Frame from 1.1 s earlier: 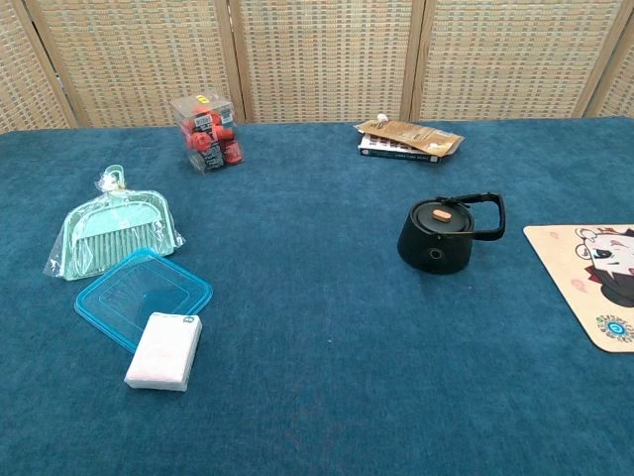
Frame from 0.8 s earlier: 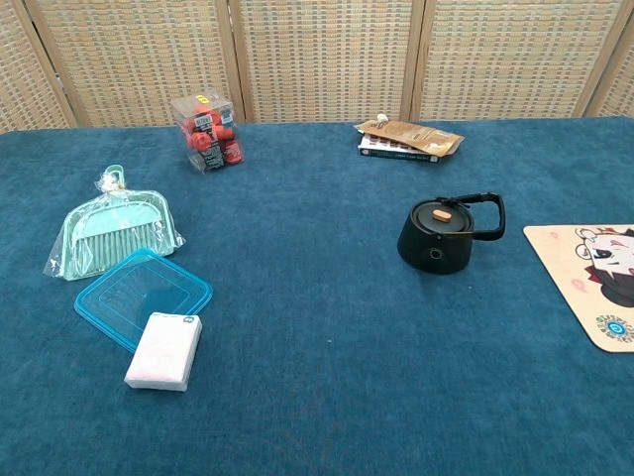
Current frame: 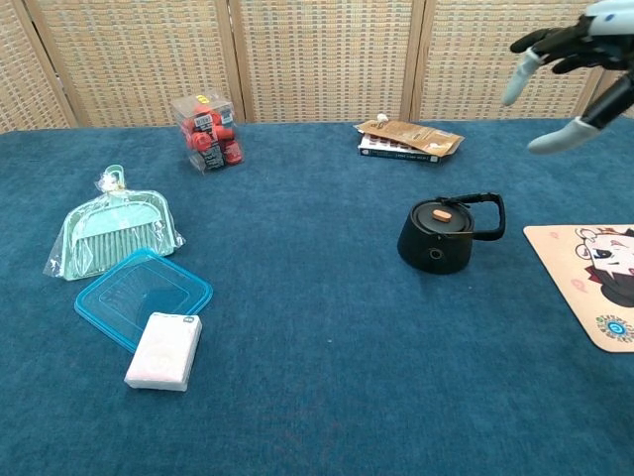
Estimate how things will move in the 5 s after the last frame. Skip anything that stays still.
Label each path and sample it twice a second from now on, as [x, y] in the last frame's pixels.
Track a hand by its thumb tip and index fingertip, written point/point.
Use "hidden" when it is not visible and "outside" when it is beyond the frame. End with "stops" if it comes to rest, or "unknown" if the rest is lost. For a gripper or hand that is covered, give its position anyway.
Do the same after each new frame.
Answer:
black teapot lid with orange knob: [441, 217] [441, 217] [441, 217] [441, 217] [441, 217] [441, 217] [440, 216] [439, 215] [426, 205] [431, 257] [436, 305]
five-fingered robot hand: [531, 148]/[507, 102] [432, 181]/[427, 165] [424, 204]/[420, 188] [431, 218]/[427, 202] [437, 219]/[433, 206] [443, 220]/[439, 208] [445, 218]/[441, 208] [444, 214]/[440, 206] [433, 206]/[428, 196] [441, 258]/[432, 247] [447, 306]/[435, 296]

